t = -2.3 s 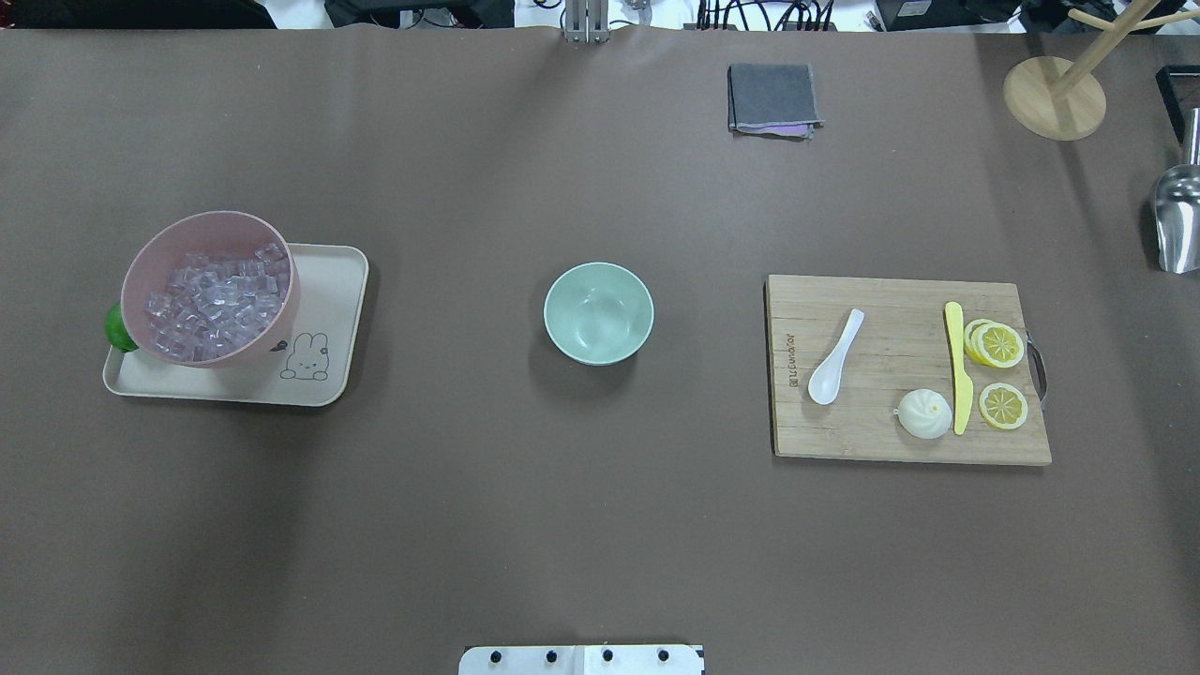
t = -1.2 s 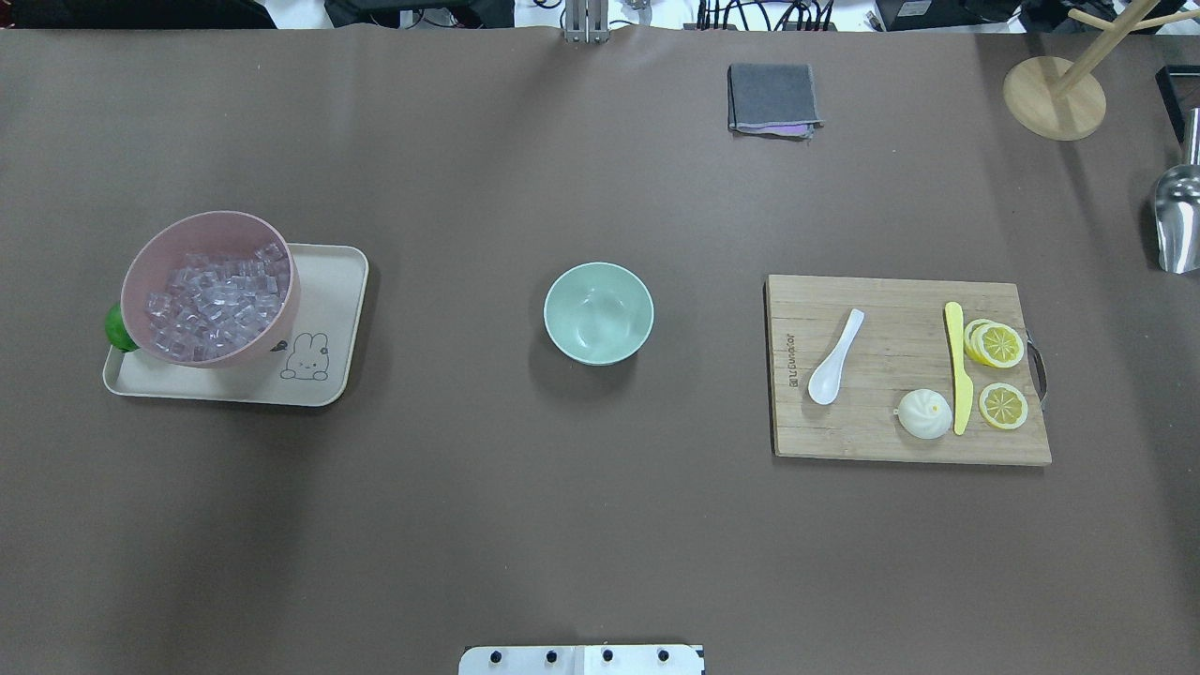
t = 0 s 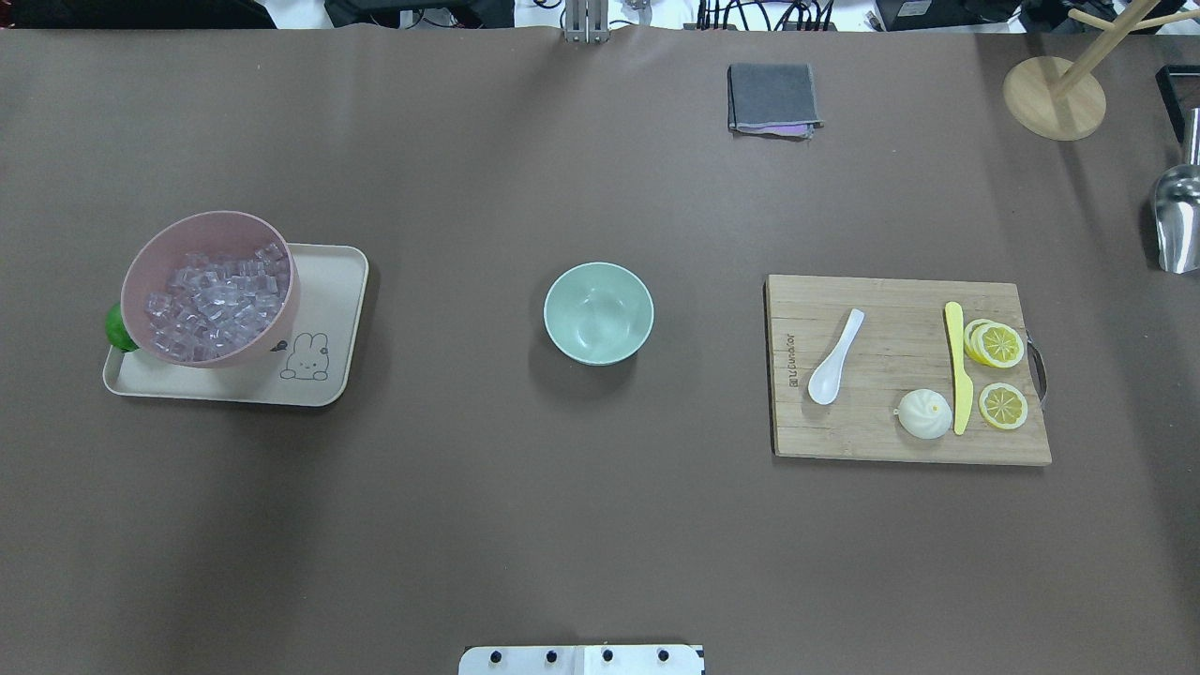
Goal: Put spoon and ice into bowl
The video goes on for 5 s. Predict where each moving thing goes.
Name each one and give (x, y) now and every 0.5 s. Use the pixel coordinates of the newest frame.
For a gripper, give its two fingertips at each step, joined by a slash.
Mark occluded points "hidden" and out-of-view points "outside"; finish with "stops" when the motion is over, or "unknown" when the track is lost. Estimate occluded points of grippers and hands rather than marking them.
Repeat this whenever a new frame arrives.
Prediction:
white ceramic spoon: (834, 360) (834, 360) (834, 360) (834, 360) (834, 360) (834, 360) (834, 360) (834, 360) (830, 362) (823, 361) (717, 312)
robot's left gripper: outside outside outside outside (3, 223)/(87, 202) (74, 212)/(156, 188) (87, 212)/(168, 188) stops
robot's right gripper: outside outside outside (1181, 251)/outside (996, 284)/(1063, 294) (883, 328)/(939, 339) (836, 342)/(885, 357) (823, 350)/(865, 362) (830, 360)/(841, 363) (824, 347)/(829, 349) (717, 290)/(722, 293)

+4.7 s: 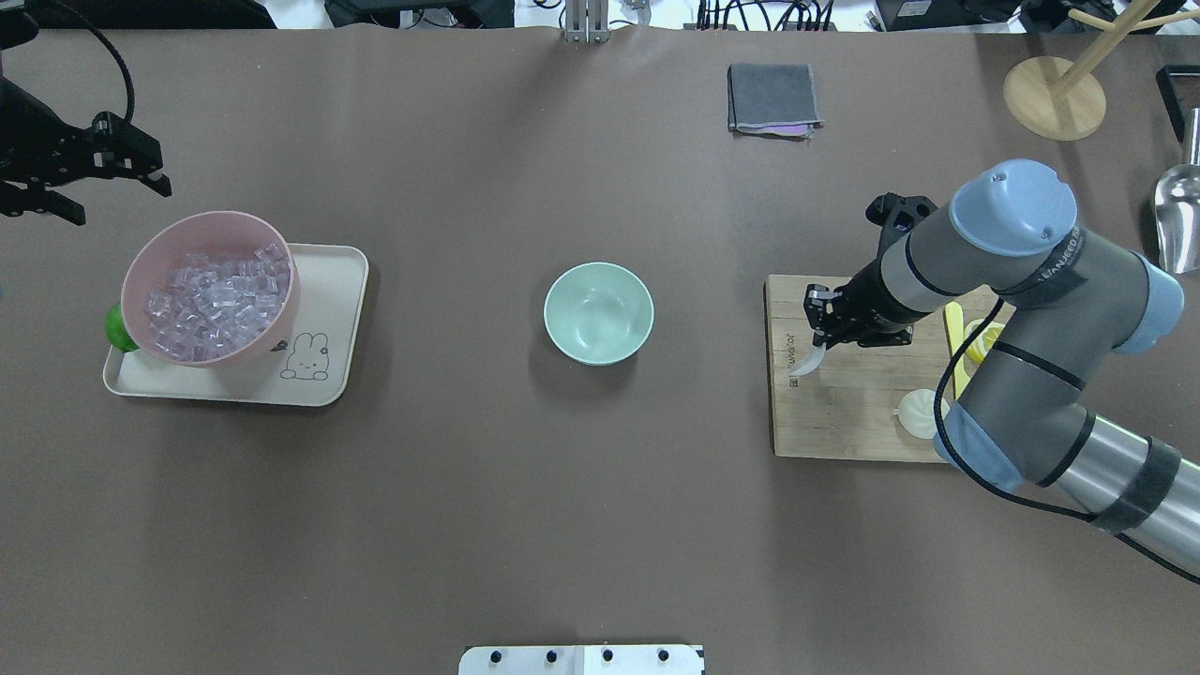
white ceramic spoon: (814, 354) (676, 296) (629, 288) (610, 307) stops
clear ice cube: (223, 294) (223, 294) (223, 294) (223, 294) (223, 294) (223, 294) (223, 294) (223, 294) (223, 294) (227, 291) (258, 268)
robot's left gripper: (86, 212)/(167, 188) (89, 211)/(170, 187) (91, 211)/(172, 185) (117, 217)/(196, 192) (156, 244)/(231, 227) (183, 274)/(251, 263) (196, 288)/(252, 281) (194, 290)/(247, 285) (199, 291)/(242, 287) (215, 284)/(239, 282) (313, 225)/(337, 221)
robot's right gripper: (795, 326)/(800, 328) (667, 277)/(672, 279) (612, 266)/(618, 270) (589, 259)/(639, 292) (651, 242)/(714, 285) (708, 237)/(772, 278) (763, 236)/(828, 274) (790, 234)/(855, 271) (812, 225)/(877, 262) (839, 203)/(904, 243) (873, 193)/(938, 234)

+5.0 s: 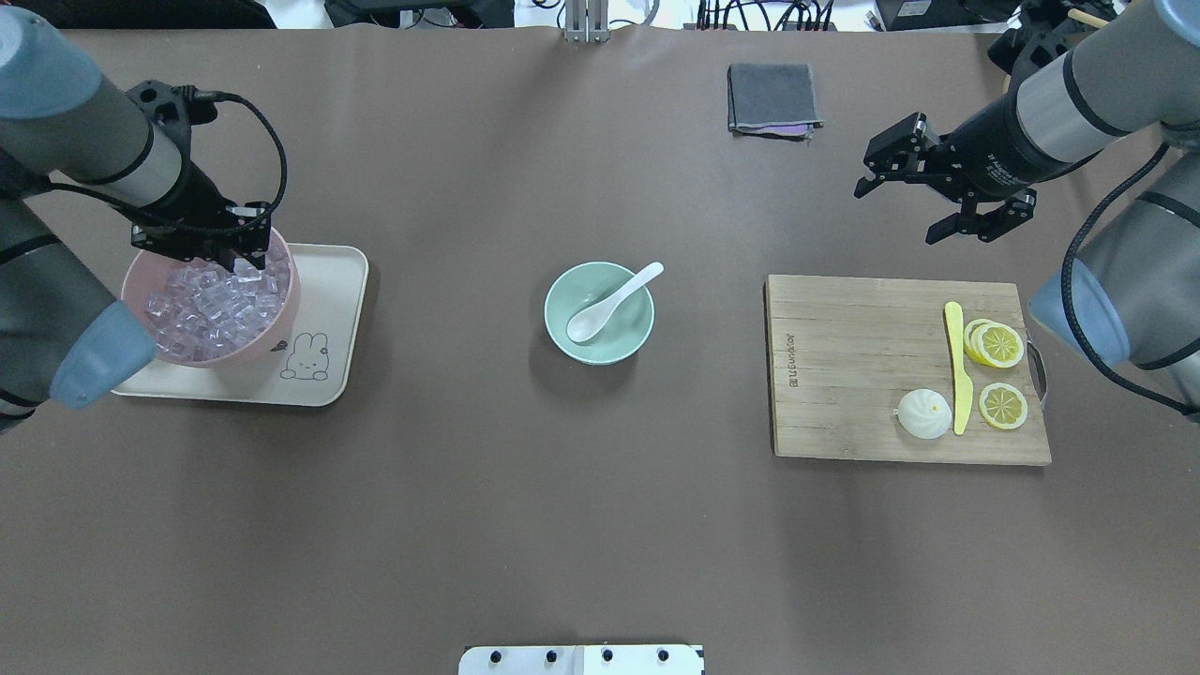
clear ice cube: (246, 270) (432, 245) (517, 291) (590, 347) stops
robot's left gripper: (303, 227)/(327, 224) (465, 242)/(488, 237) (572, 263)/(601, 256) (486, 277)/(555, 263) (259, 241)/(336, 248) outside/(21, 226) outside outside outside outside outside
robot's right gripper: (870, 193)/(935, 234) (904, 197)/(970, 235) (911, 200)/(976, 237) (926, 207)/(992, 243) (1030, 213)/(1099, 235) outside outside outside stops

